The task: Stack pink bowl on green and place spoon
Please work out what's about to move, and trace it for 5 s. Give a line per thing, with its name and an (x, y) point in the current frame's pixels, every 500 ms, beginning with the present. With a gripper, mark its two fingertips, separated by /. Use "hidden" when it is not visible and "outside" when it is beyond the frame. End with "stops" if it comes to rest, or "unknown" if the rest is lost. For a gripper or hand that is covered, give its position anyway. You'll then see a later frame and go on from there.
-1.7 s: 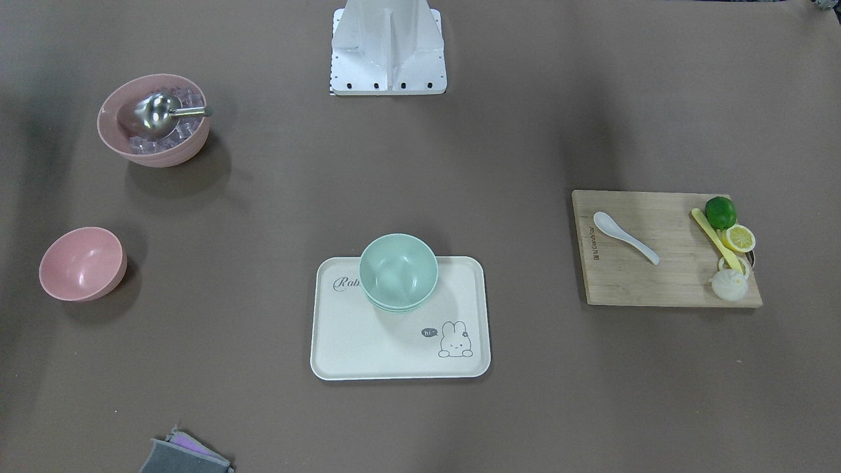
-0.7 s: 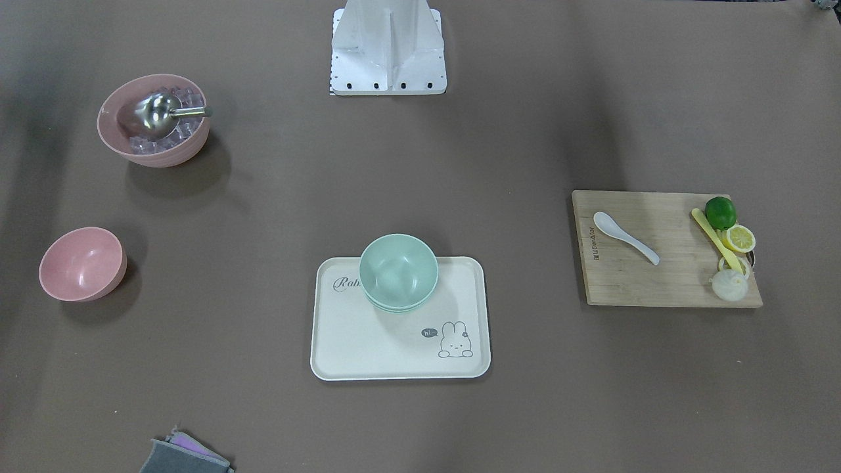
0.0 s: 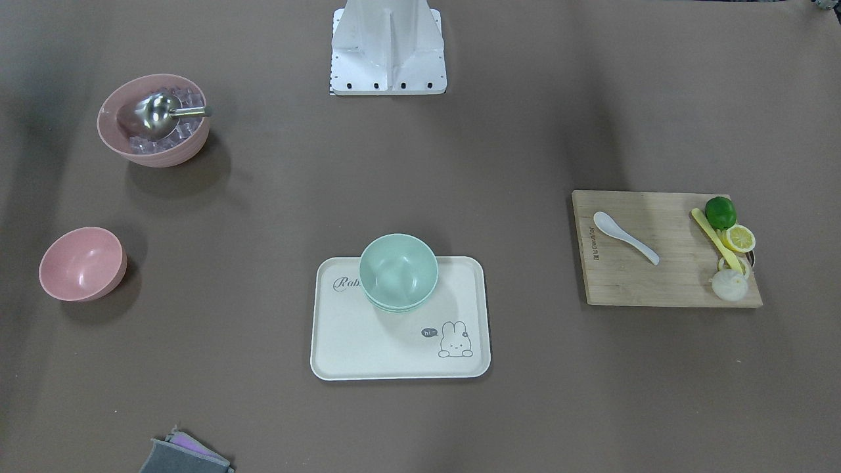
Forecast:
small pink bowl: (83, 264) (83, 264) (83, 264) (84, 259) (97, 248) (213, 249) (330, 251) (396, 251) (399, 254) (401, 258) (400, 262)
robot's left gripper: outside outside outside outside outside (839, 161)/(807, 163) (778, 186)/(749, 195) (733, 203)/(704, 218) (691, 214)/(662, 231) (657, 226)/(631, 243) (642, 233)/(619, 248)
robot's right gripper: outside outside (59, 248)/(15, 253) (73, 252)/(38, 257) (62, 254)/(57, 255) (125, 272)/(122, 272) (294, 262)/(291, 261) (370, 245)/(368, 244) (371, 247)/(369, 247) (371, 249)/(368, 249) (377, 252)/(348, 246)

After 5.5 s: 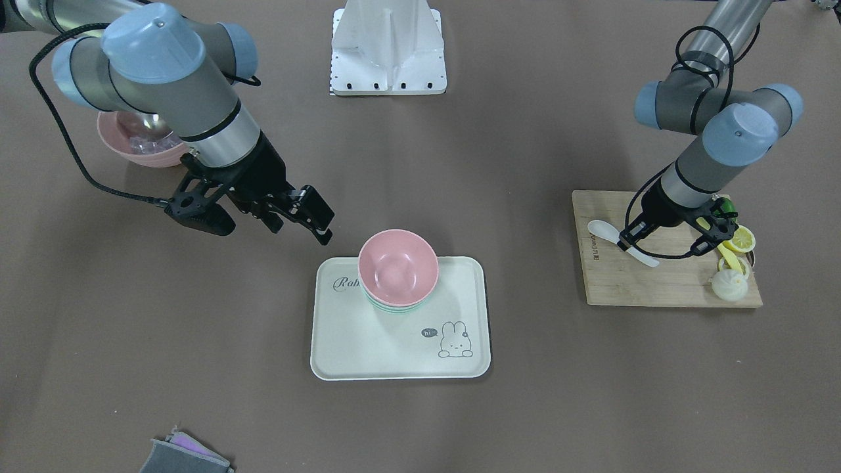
white spoon: (620, 240) (592, 237) (540, 238) (453, 252) (427, 268) (419, 271) stops
robot's left gripper: (629, 243)/(621, 249) (613, 239)/(612, 240) (547, 240)/(545, 242) (453, 258)/(451, 260) (439, 255)/(428, 263) (549, 212)/(513, 229) (663, 194)/(621, 200) (801, 190)/(751, 185) outside/(839, 175) outside outside
robot's right gripper: (328, 241)/(283, 230) (283, 245)/(239, 233) (157, 245)/(113, 236) (73, 240)/(24, 237) (59, 235)/(9, 234) (43, 240)/outside outside outside outside outside outside

